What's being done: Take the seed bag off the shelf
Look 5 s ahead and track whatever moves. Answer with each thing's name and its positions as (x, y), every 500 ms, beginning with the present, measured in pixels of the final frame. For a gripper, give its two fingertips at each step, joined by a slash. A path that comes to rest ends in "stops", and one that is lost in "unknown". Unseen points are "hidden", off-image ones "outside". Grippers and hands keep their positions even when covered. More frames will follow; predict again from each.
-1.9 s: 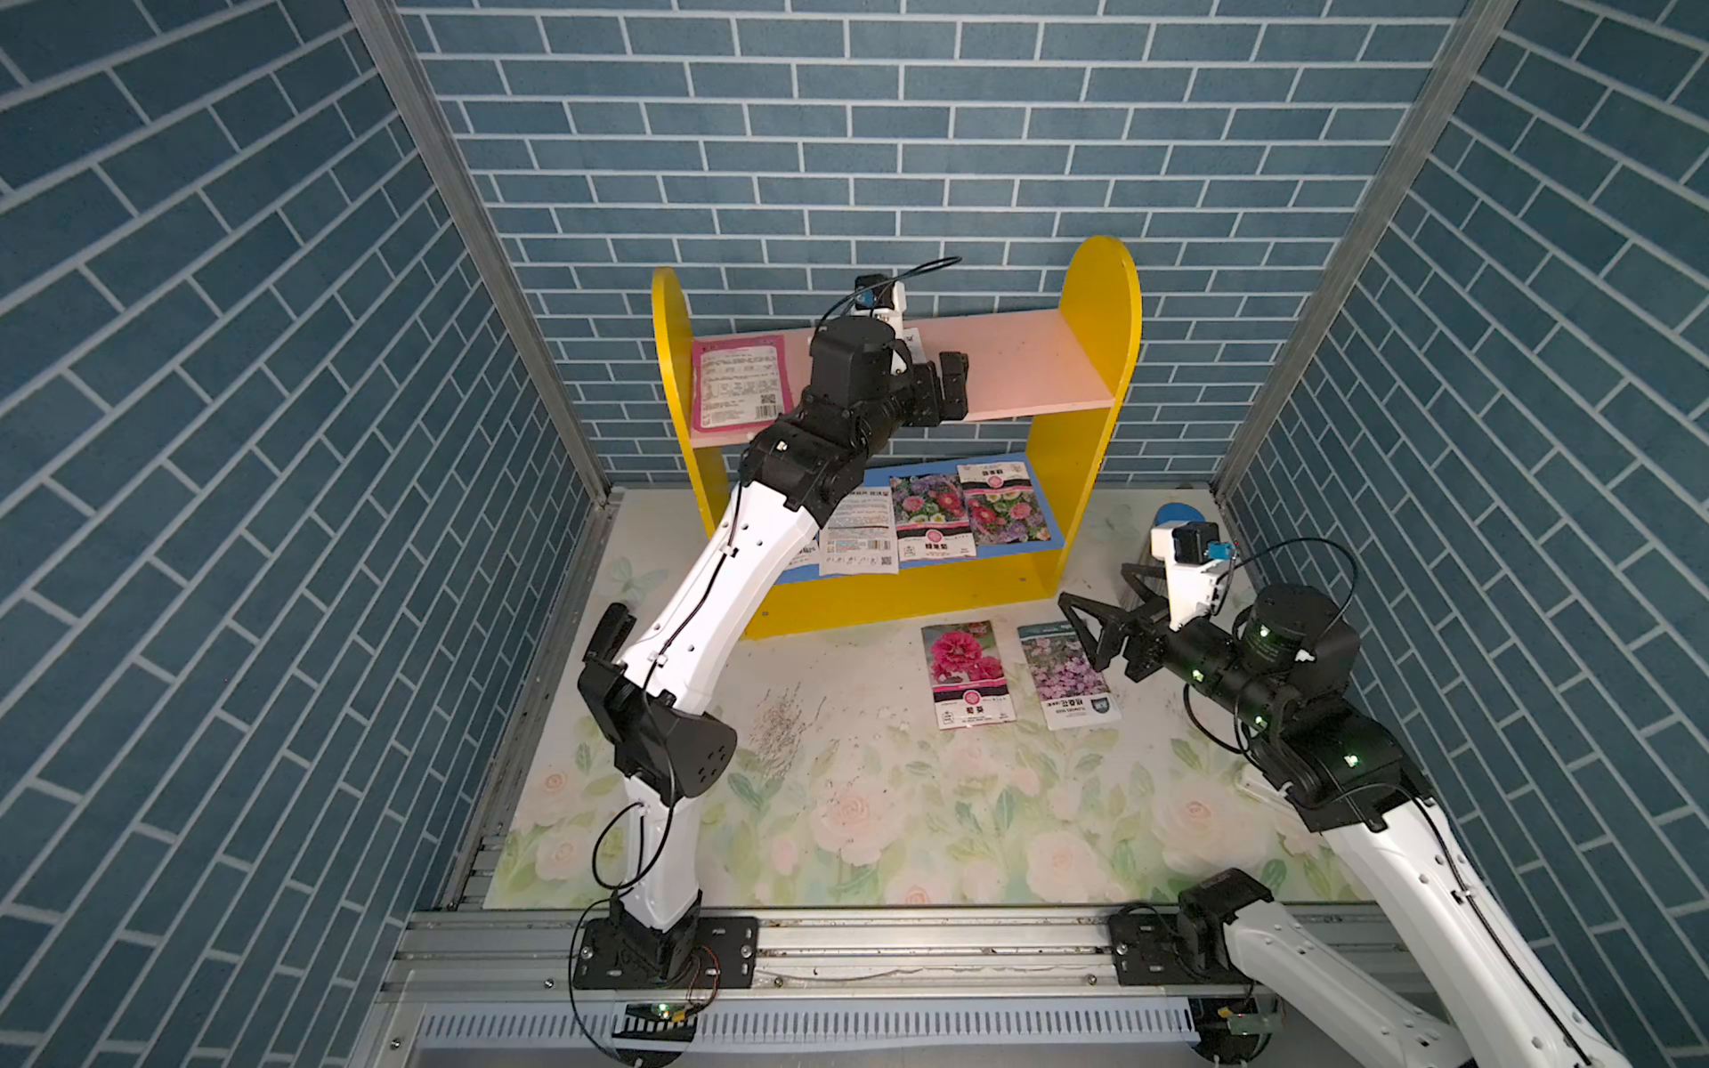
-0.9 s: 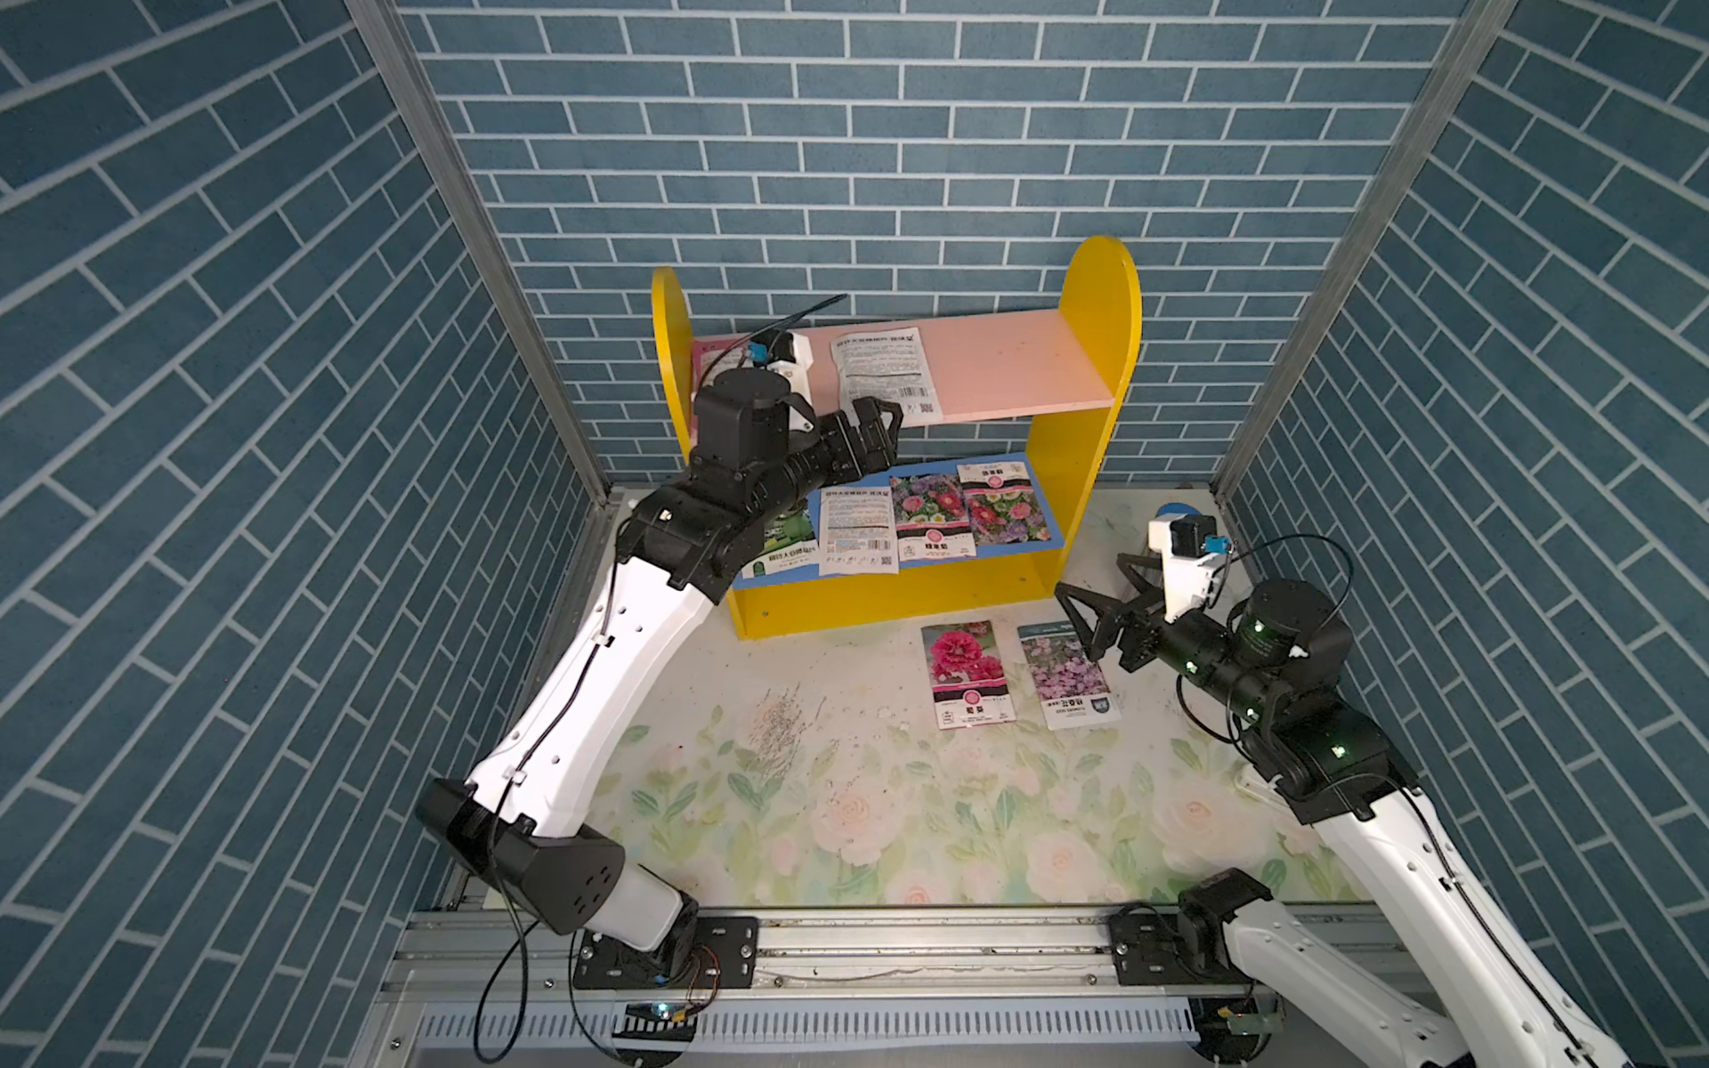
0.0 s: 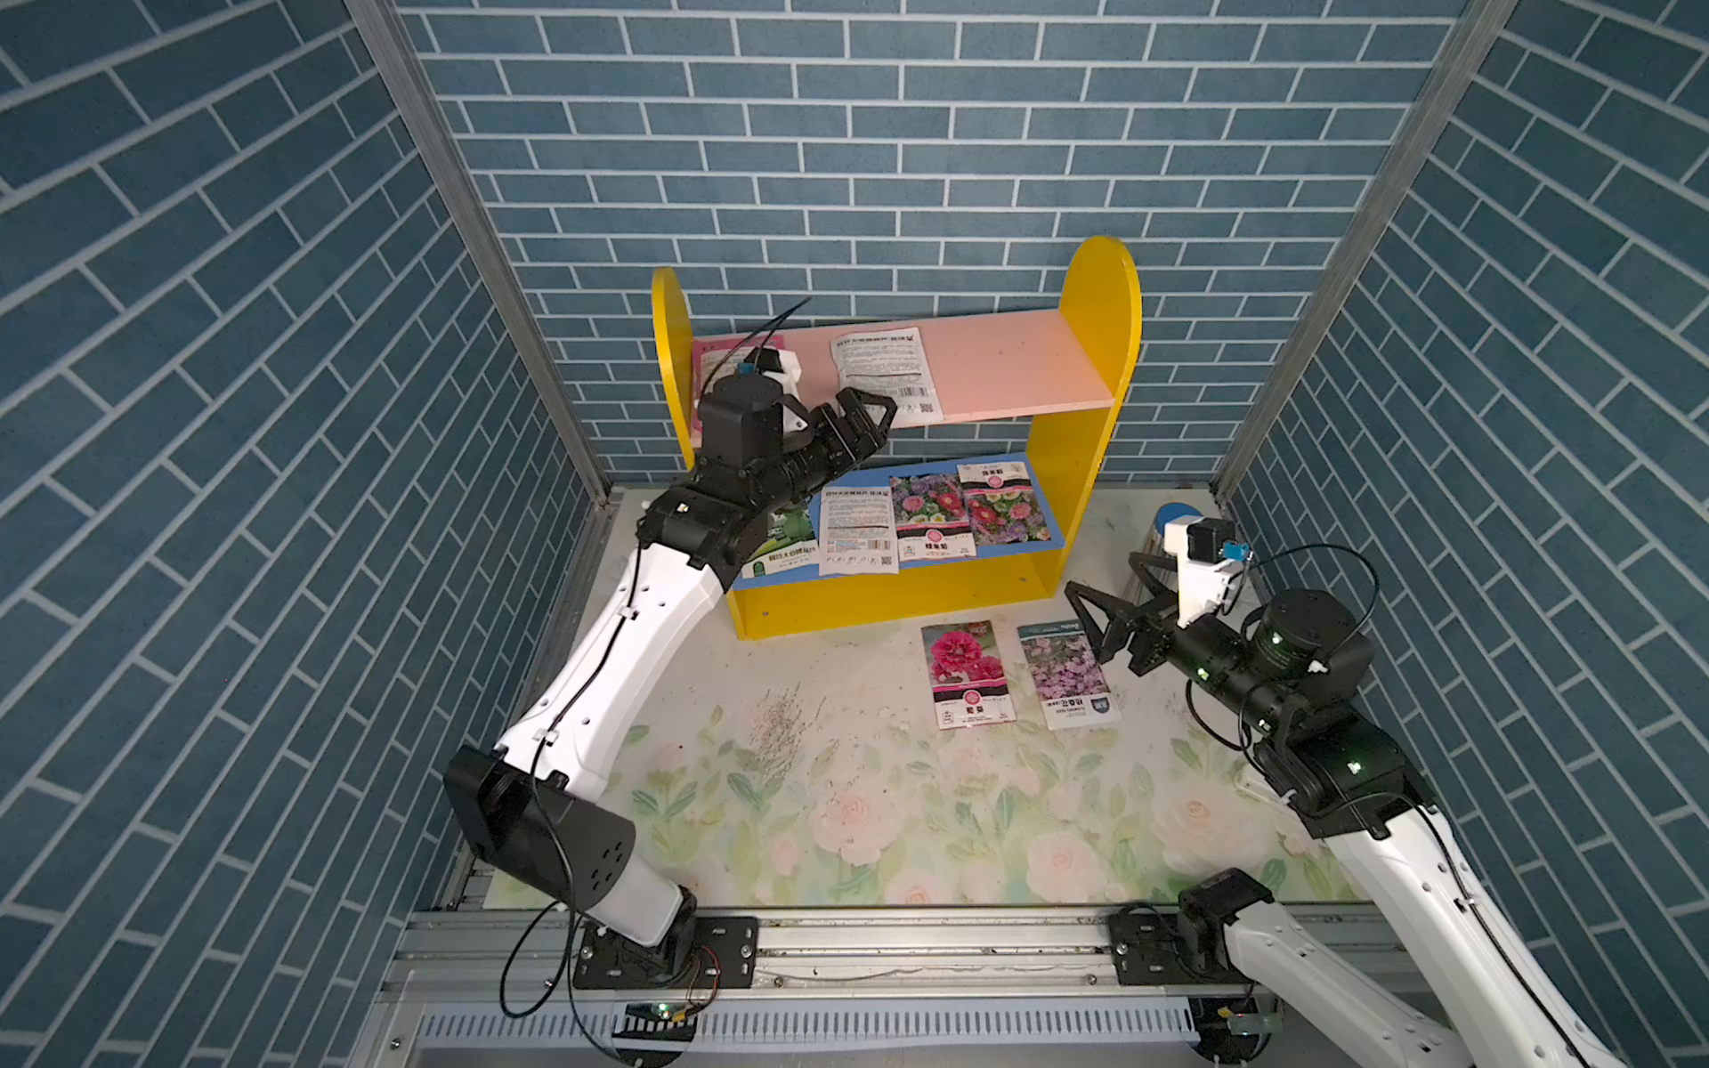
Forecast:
white seed bag with printed text: (884, 376) (884, 376) (884, 376) (884, 375) (883, 375) (879, 378) (880, 373) (882, 366) (888, 364) (908, 375) (947, 377)
robot's left gripper: (845, 439)/(891, 404) (849, 438)/(889, 401) (846, 438)/(879, 402) (847, 438)/(876, 404) (846, 443)/(873, 410) (850, 440)/(877, 407) (852, 436)/(872, 412) (858, 430)/(868, 418) (869, 417)/(871, 415) (894, 412)/(897, 411) (916, 415)/(919, 416)
robot's right gripper: (1068, 587)/(1128, 559) (1069, 589)/(1129, 561) (1068, 588)/(1129, 562) (1071, 589)/(1132, 562) (1073, 592)/(1135, 566) (1071, 594)/(1132, 567) (1071, 598)/(1132, 571) (1072, 599)/(1133, 573) (1069, 597)/(1129, 570) (1032, 563)/(1070, 538) (1049, 504)/(1050, 489)

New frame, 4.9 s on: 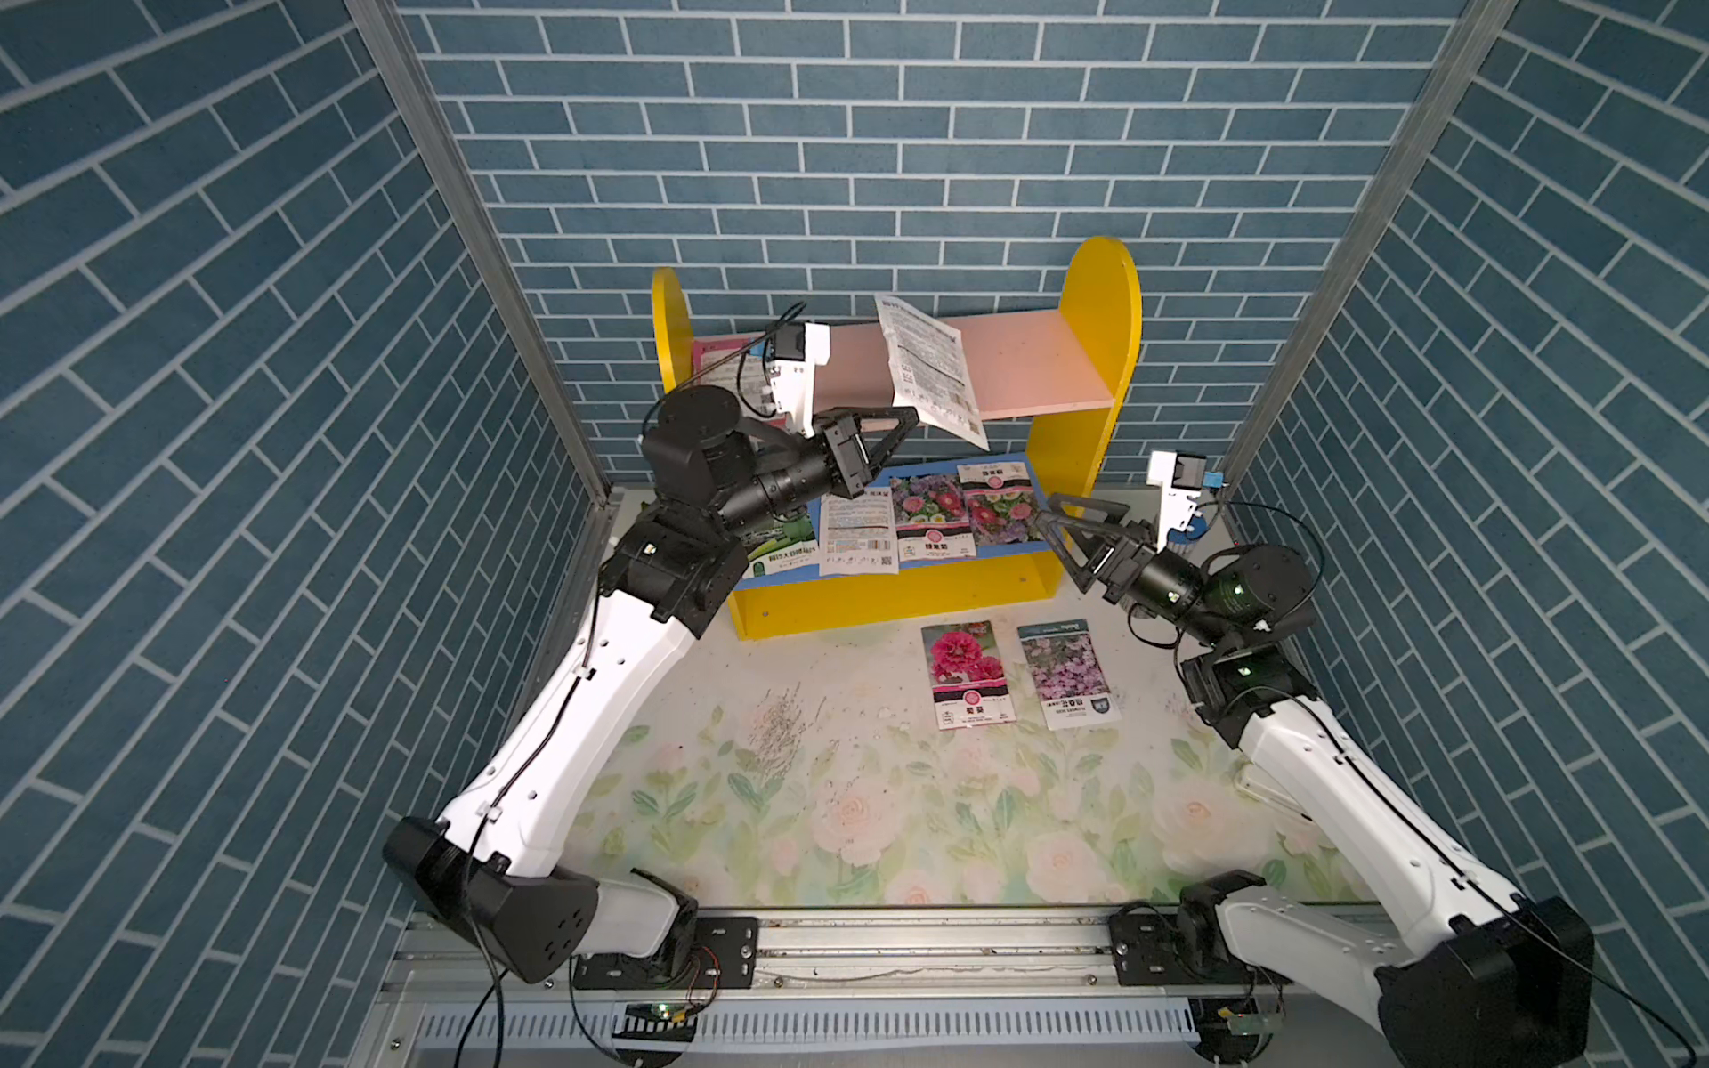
white seed bag with printed text: (932, 371) (1005, 402) (1043, 437) (1047, 448) (1035, 473) (978, 556) (921, 639) (877, 687) stops
robot's left gripper: (912, 414)/(915, 414) (972, 467)/(974, 469) (970, 511)/(972, 513) (960, 512)/(963, 514) (899, 501)/(956, 531) (844, 525)/(911, 558) (812, 563)/(882, 592) (787, 573)/(860, 601) (791, 580)/(864, 608) stops
robot's right gripper: (1041, 515)/(1050, 499) (1061, 486)/(1039, 469) (1072, 469)/(1061, 460) (1066, 465)/(1065, 464) (1070, 484)/(1069, 483) (1019, 586)/(1020, 586) (936, 659)/(938, 658) (886, 690)/(888, 689) (879, 678)/(881, 677) (894, 680)/(910, 678) (903, 676)/(931, 668)

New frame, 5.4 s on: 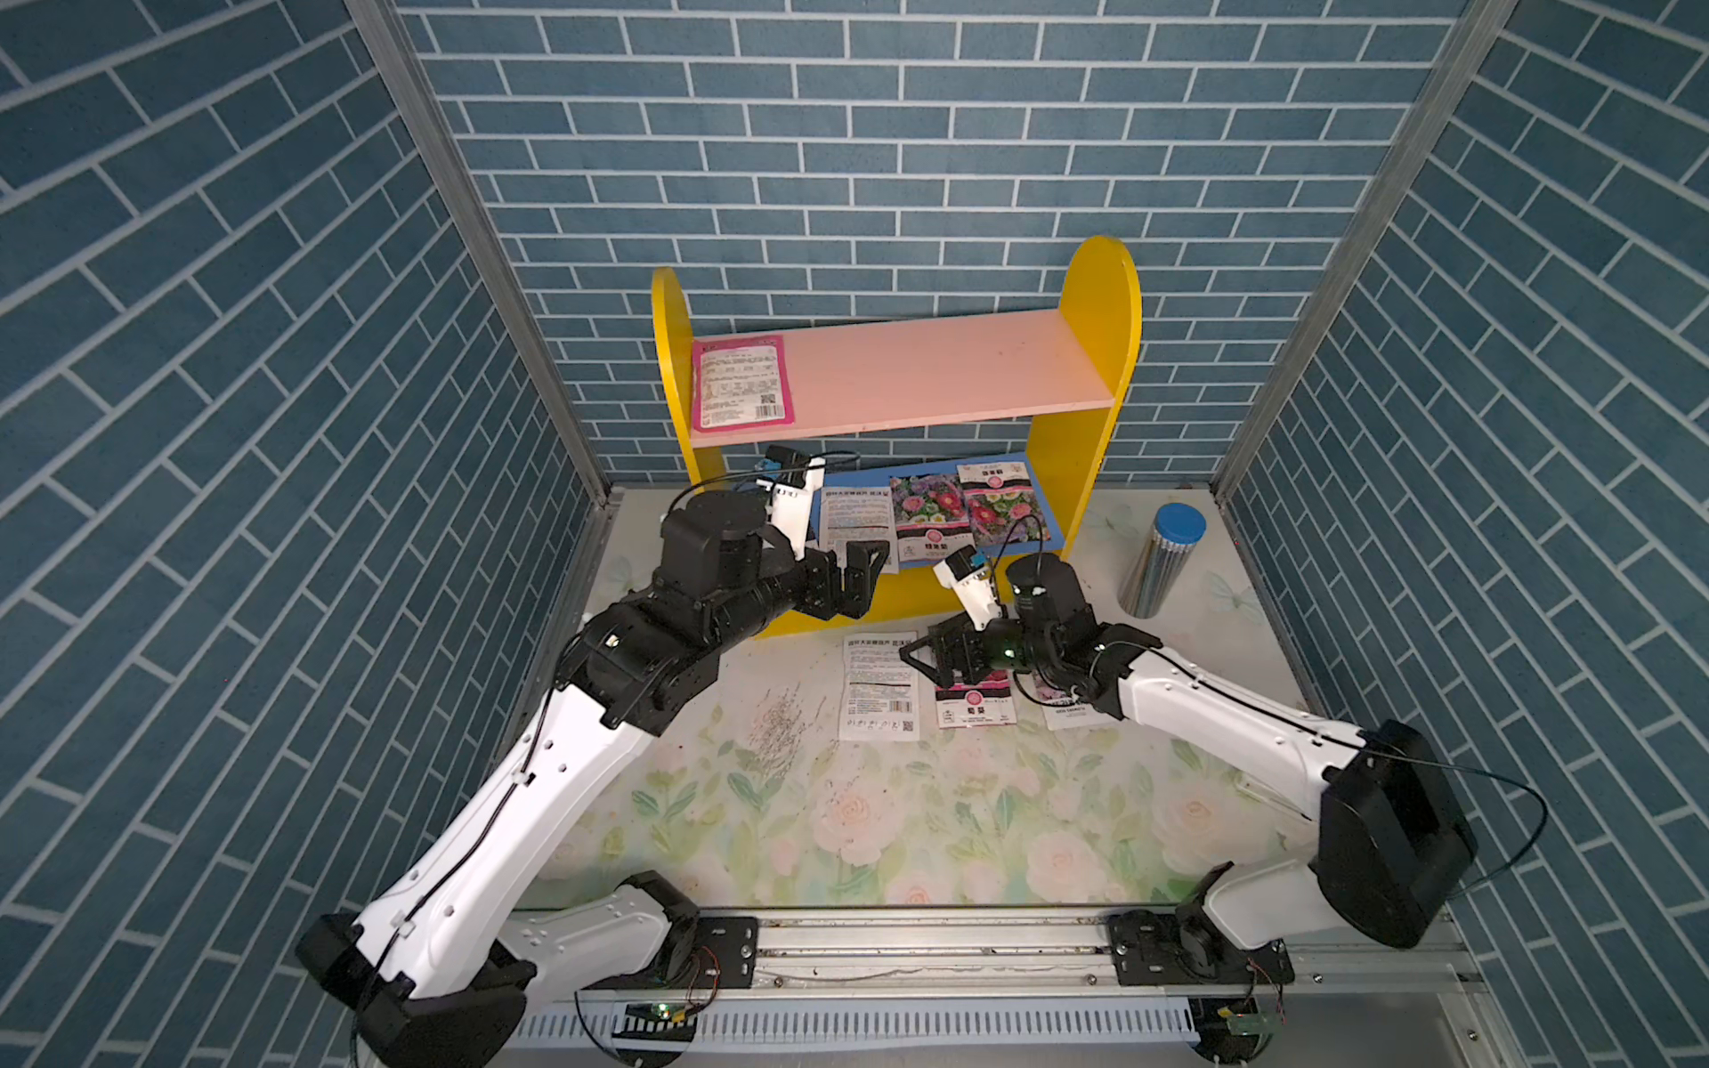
pink-bordered seed bag: (740, 384) (740, 384) (740, 384) hidden hidden (774, 400) (819, 403) stops
robot's left gripper: (812, 527)/(887, 548) (805, 405)/(893, 418) (759, 353)/(848, 353) (704, 356)/(787, 347) (706, 373)/(785, 362) (743, 387)/(822, 374) (797, 388)/(874, 372) (785, 345)/(866, 324) (772, 456)/(834, 418) (795, 478)/(841, 431) (793, 454)/(821, 417)
robot's right gripper: (902, 654)/(938, 630) (942, 638)/(980, 592) (1013, 588)/(1071, 544) (1038, 584)/(1102, 542) (1038, 585)/(1103, 544) (1035, 594)/(1099, 553) (1038, 596)/(1102, 555) (1035, 590)/(1097, 550) (1020, 571)/(1074, 540) stops

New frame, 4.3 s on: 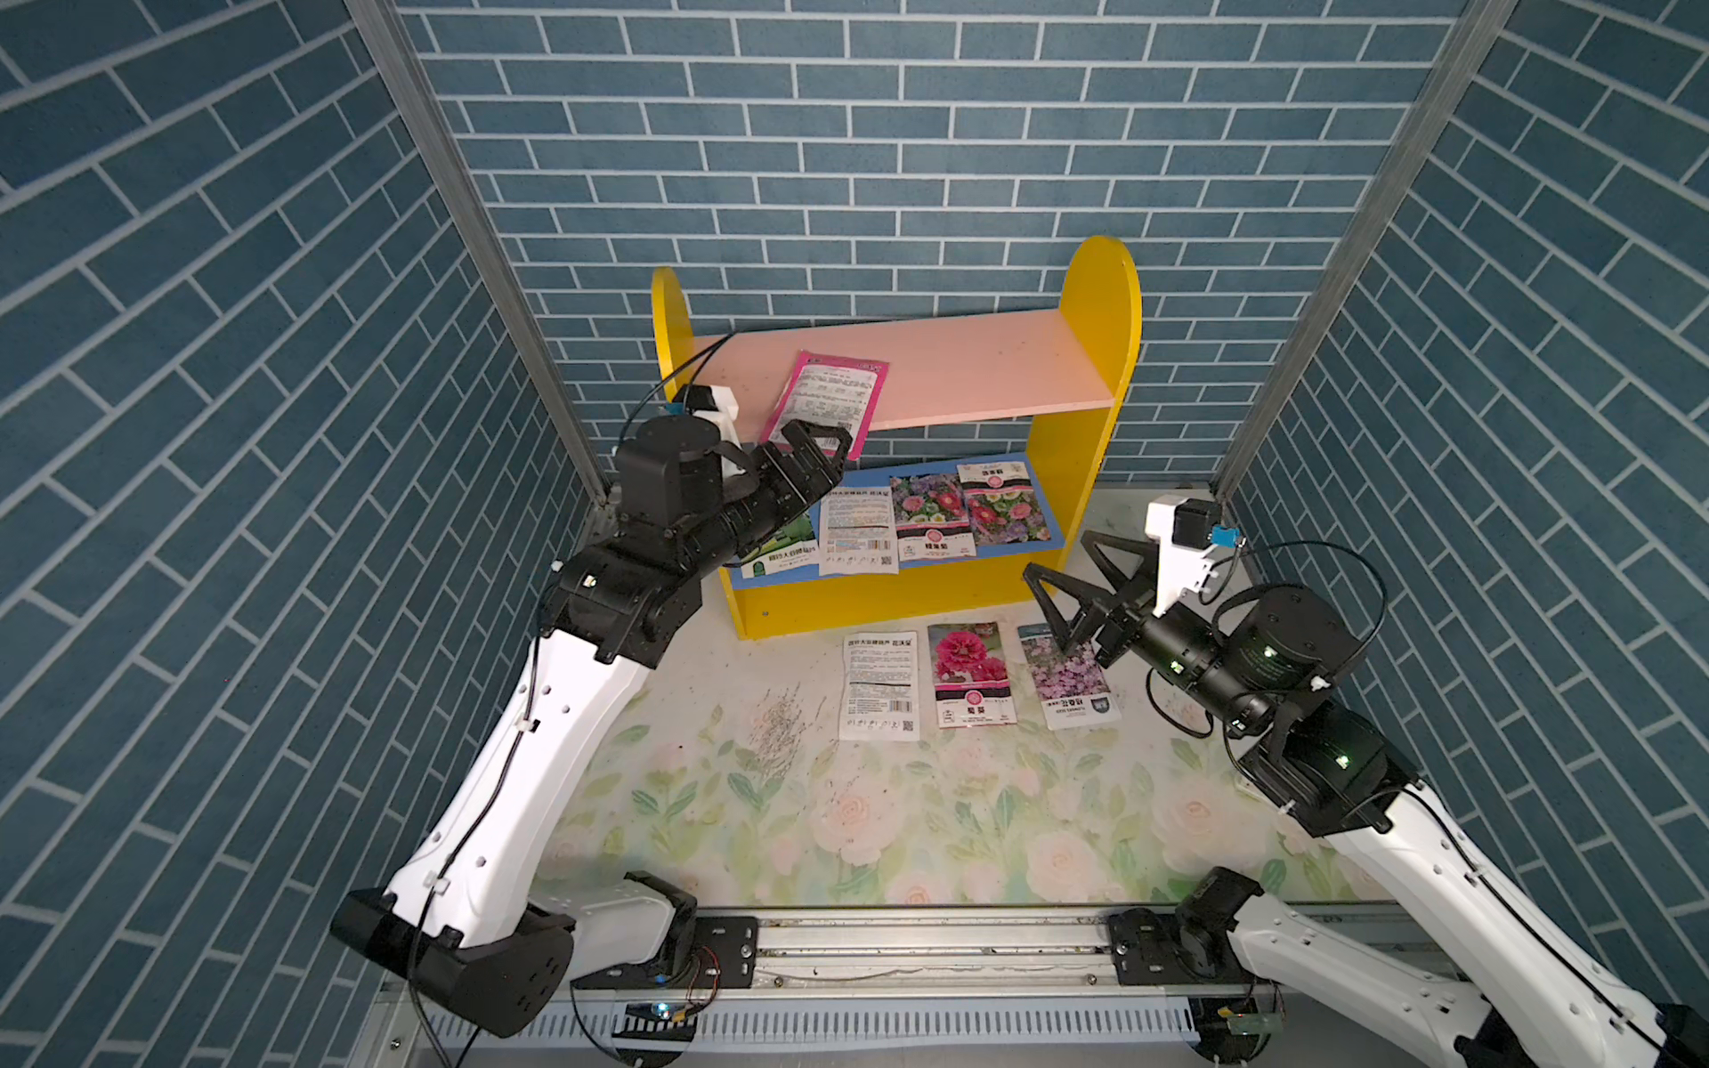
pink-bordered seed bag: (830, 403) (830, 403) (830, 403) (830, 397) (838, 390) (901, 399) (926, 430) (936, 446) (940, 459) (930, 504) (879, 611)
robot's left gripper: (795, 481)/(846, 435) (792, 463)/(827, 420) (796, 445)/(814, 419) (797, 437)/(805, 426) (810, 419)/(812, 417) (848, 443)/(849, 443) (872, 490)/(873, 490) (877, 503)/(878, 504) (877, 506)/(891, 511) (793, 505)/(863, 516) (760, 560)/(838, 575)
robot's right gripper: (1028, 568)/(1082, 537) (1034, 567)/(1088, 537) (1031, 566)/(1085, 536) (1027, 578)/(1080, 548) (1010, 581)/(1049, 552) (983, 536)/(982, 514) (994, 504)/(977, 476) (983, 490)/(973, 475) (976, 481)/(975, 480) (975, 517)/(975, 516) (902, 622)/(903, 622)

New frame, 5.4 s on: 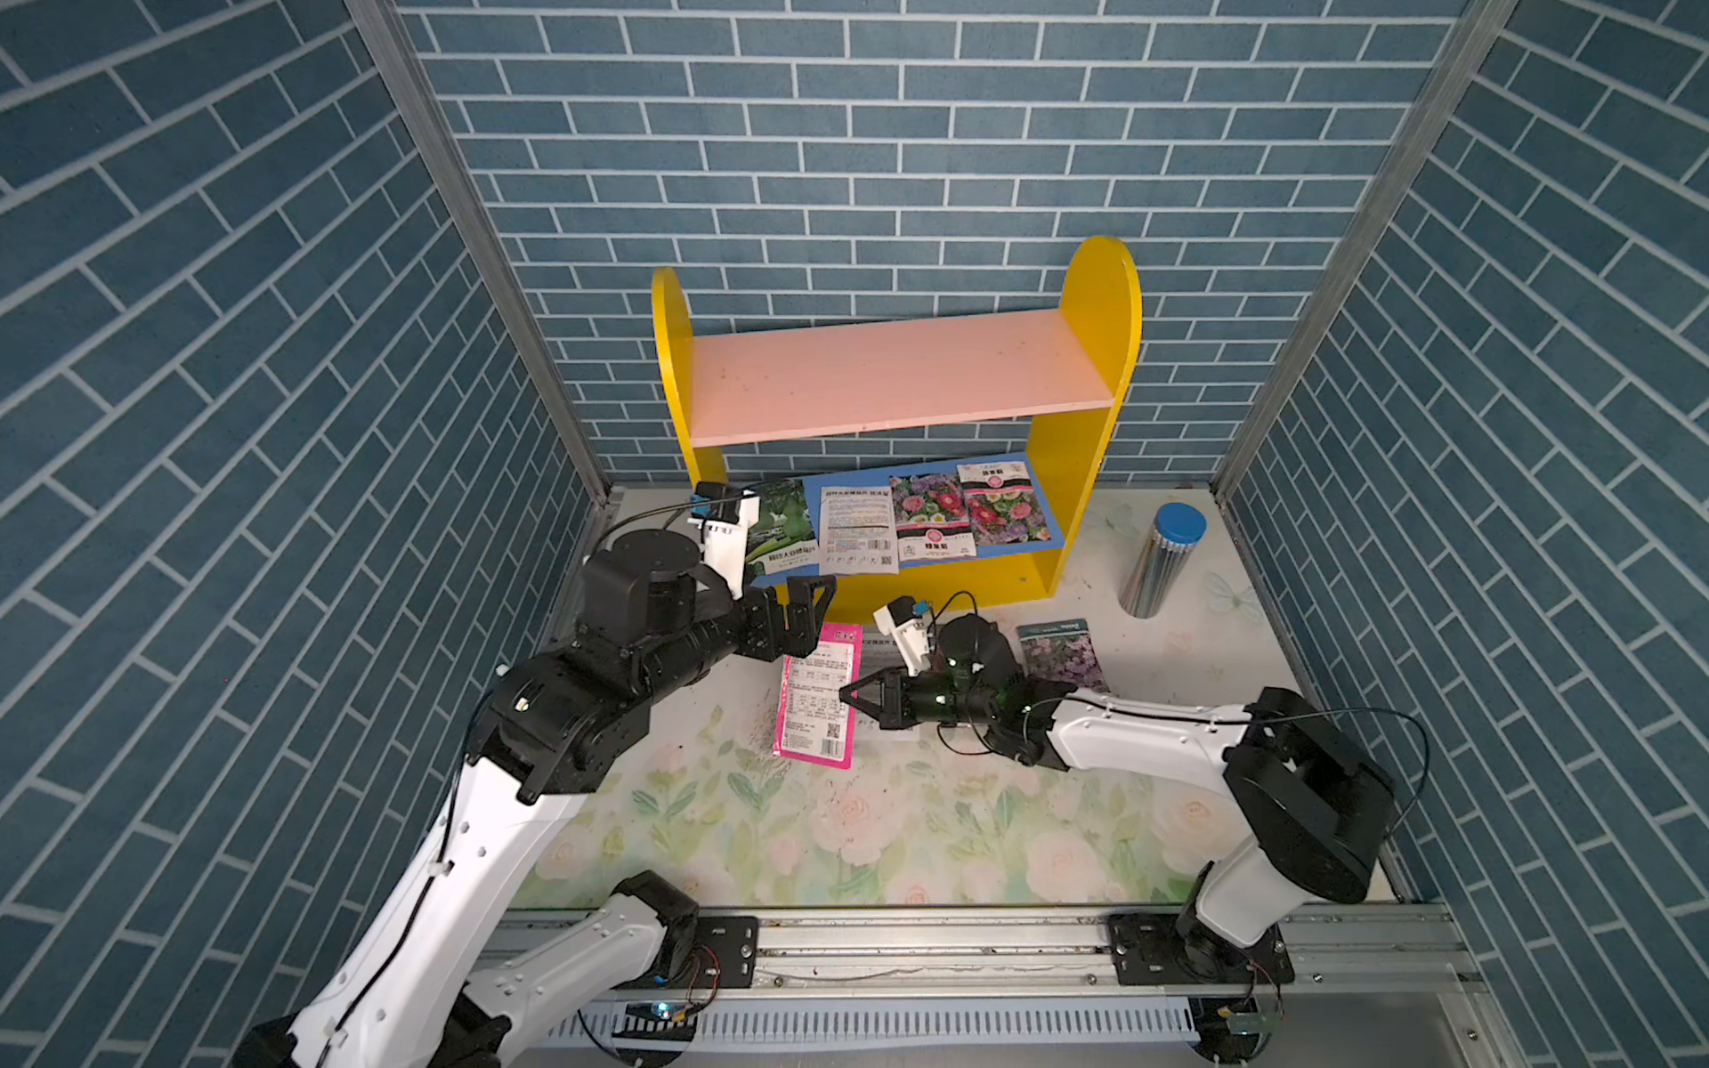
robot's left gripper: (757, 571)/(834, 584) (756, 574)/(833, 586) (759, 576)/(835, 589) (765, 576)/(841, 589) (767, 575)/(843, 588) (769, 574)/(844, 586) (796, 568)/(867, 580) (828, 551)/(893, 566) (852, 559)/(912, 574) (863, 572)/(925, 589) (864, 575)/(925, 595)
robot's right gripper: (841, 693)/(843, 693) (807, 688)/(808, 688) (817, 685)/(819, 685) (820, 689)/(823, 689) (812, 689)/(823, 689) (824, 680)/(843, 680) (837, 646)/(871, 630) (911, 627)/(964, 599) (980, 570)/(1043, 553) (970, 527)/(1029, 510) (960, 496)/(1015, 483)

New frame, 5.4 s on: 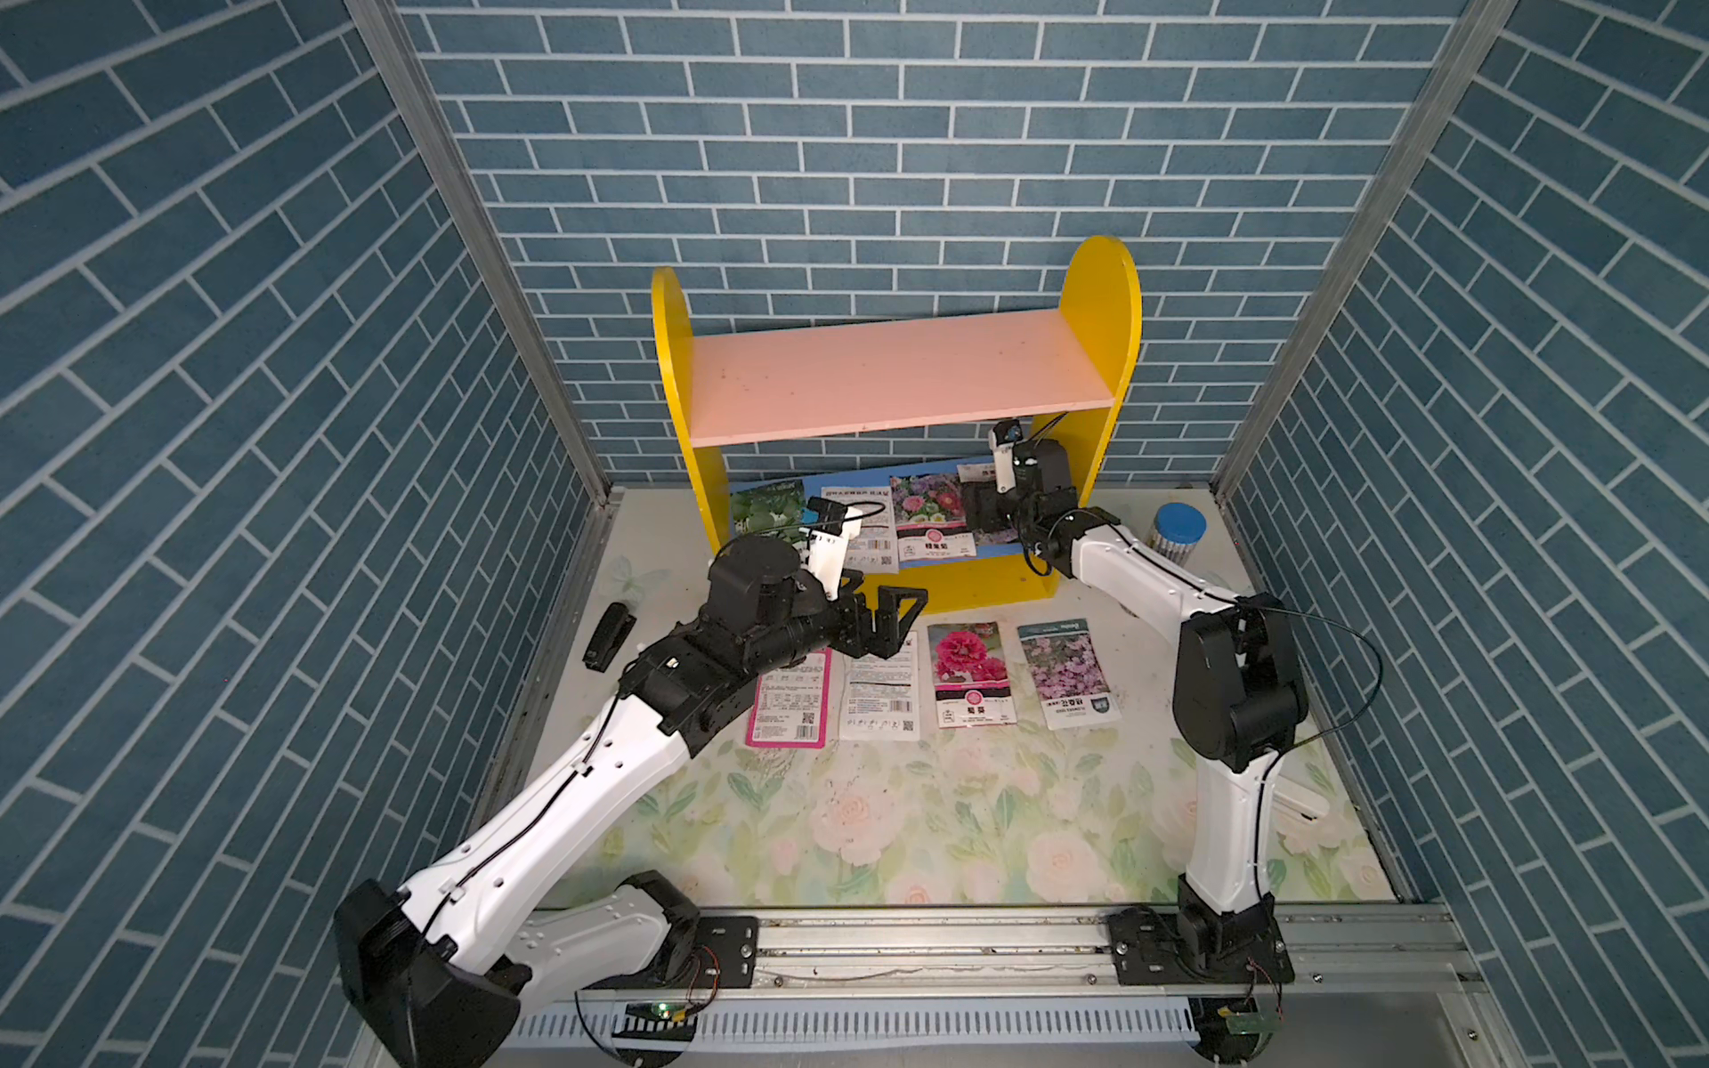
seed bag with mixed flower picture: (1001, 502) (1002, 506) (1006, 518) (1010, 526) (1011, 527) (1012, 529) (1012, 529) (1012, 529) (1012, 529) (1007, 526) (1033, 537)
robot's left gripper: (864, 577)/(926, 597) (865, 578)/(926, 598) (865, 584)/(926, 603) (866, 585)/(928, 605) (873, 583)/(933, 603) (872, 589)/(933, 608) (868, 593)/(928, 611) (867, 592)/(928, 610) (869, 595)/(930, 612) (871, 595)/(931, 611) (902, 618)/(948, 623)
robot's right gripper: (964, 493)/(1015, 482) (978, 504)/(1025, 496) (992, 528)/(1040, 520) (999, 519)/(1050, 512) (1029, 544)/(1076, 544) (1050, 555)/(1088, 564) (1044, 554)/(1074, 568) (1040, 540)/(1063, 553) (1046, 541)/(1060, 550) (1054, 547)/(1055, 547) (1071, 555)/(1072, 556)

